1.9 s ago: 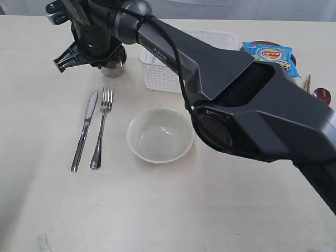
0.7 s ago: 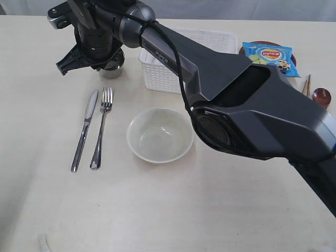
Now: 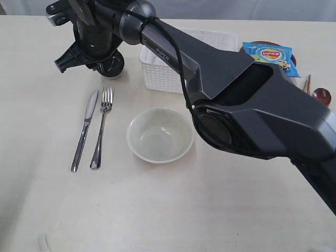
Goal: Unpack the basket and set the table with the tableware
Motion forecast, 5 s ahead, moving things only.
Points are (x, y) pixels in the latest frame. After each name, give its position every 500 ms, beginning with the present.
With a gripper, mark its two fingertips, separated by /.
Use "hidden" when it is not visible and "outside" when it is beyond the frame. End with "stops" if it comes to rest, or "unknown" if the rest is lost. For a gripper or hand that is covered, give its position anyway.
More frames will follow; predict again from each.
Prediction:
steel cup: (110, 62) (114, 59) (109, 59) (108, 59) (107, 59) (104, 56) (101, 53) (106, 51) stops
robot's right gripper: (91, 69)/(102, 63) (95, 61)/(105, 56) (92, 59)/(102, 54) (99, 55)/(109, 50) (99, 55)/(109, 50) (96, 54)/(107, 49) (86, 43)/(97, 39) (94, 42)/(105, 39) (83, 48)/(100, 41) (74, 46)/(81, 43) (15, 60)/(15, 60)

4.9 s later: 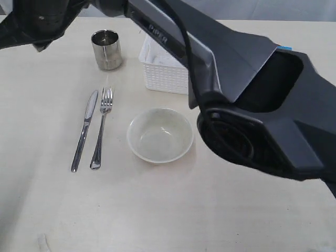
robot's right gripper: (34, 48)/(34, 48) outside outside outside outside outside outside outside outside outside (327, 107)/(327, 107)

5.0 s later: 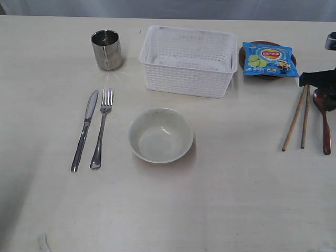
dark red wooden spoon: (324, 120) (324, 120) (329, 115) (297, 119) (242, 129) (186, 140) (176, 143) (178, 145) stops
robot's right gripper: (327, 107)/(327, 107) (316, 112)/(335, 119) (320, 125)/(325, 126) (313, 59)/(318, 61) (195, 123)/(200, 120) (178, 150)/(182, 147) (183, 152)/(188, 149) (209, 98)/(229, 82) (310, 95)/outside (306, 119)/(329, 120) (301, 122)/(315, 123)

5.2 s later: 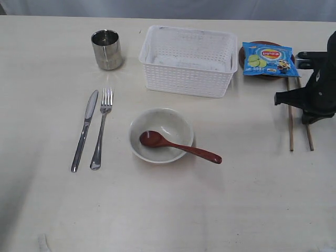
wooden chopstick: (305, 113) (329, 97) (240, 85) (166, 138) (164, 138) (163, 137) stops
wooden chopstick: (290, 114) (307, 121) (307, 121) (307, 121) (307, 121) (307, 121) (307, 121) (307, 121) (305, 121) (303, 109) (293, 79)
robot's right gripper: (307, 122)/(310, 122) (332, 109)/(335, 109) (249, 99)/(251, 98) (173, 150)/(176, 149) (166, 147)/(168, 146) (167, 123)/(186, 118) (328, 77)/outside (314, 135)/(334, 137) (296, 133)/(313, 135) (306, 137)/(309, 137) (292, 84)/(296, 84)

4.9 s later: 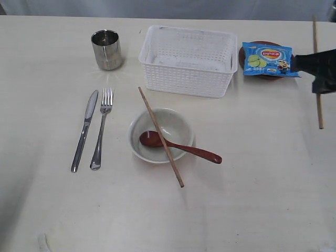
wooden chopstick: (318, 72) (197, 107) (163, 111) (172, 115) (171, 127) (170, 129) (169, 130) (168, 131) (166, 132) stops
robot's right gripper: (315, 88)/(319, 88) (196, 126)/(199, 125) (168, 126)/(171, 125) (175, 130)/(179, 129) (174, 140)/(177, 139) (174, 142)/(177, 141) (173, 142)/(176, 141) (168, 143)/(182, 139) (169, 109)/(184, 105) (255, 108)/(273, 99) (281, 119)/(300, 111)

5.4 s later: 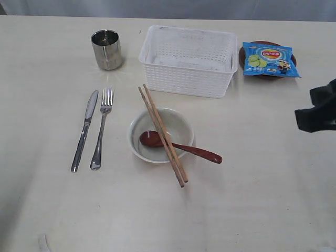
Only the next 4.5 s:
white plastic basket: (188, 61) (188, 61) (188, 61) (188, 61) (191, 31) (316, 13) (329, 55) (270, 47) (256, 47) (241, 47)
blue chips bag: (269, 60) (269, 60) (269, 60) (269, 60) (269, 60) (269, 60) (266, 61) (213, 63) (191, 65) (169, 66)
small brown plate: (267, 60) (267, 60) (267, 60) (267, 60) (267, 60) (267, 60) (264, 60) (210, 61) (188, 62) (167, 63)
robot's right gripper: (313, 99)/(333, 92) (284, 50)/(302, 44) (228, 7)/(239, 1) (198, 36)/(214, 23) (215, 15)/(216, 15) outside outside (288, 61)/(289, 61) (245, 62)/(246, 62) (261, 63)/(261, 63)

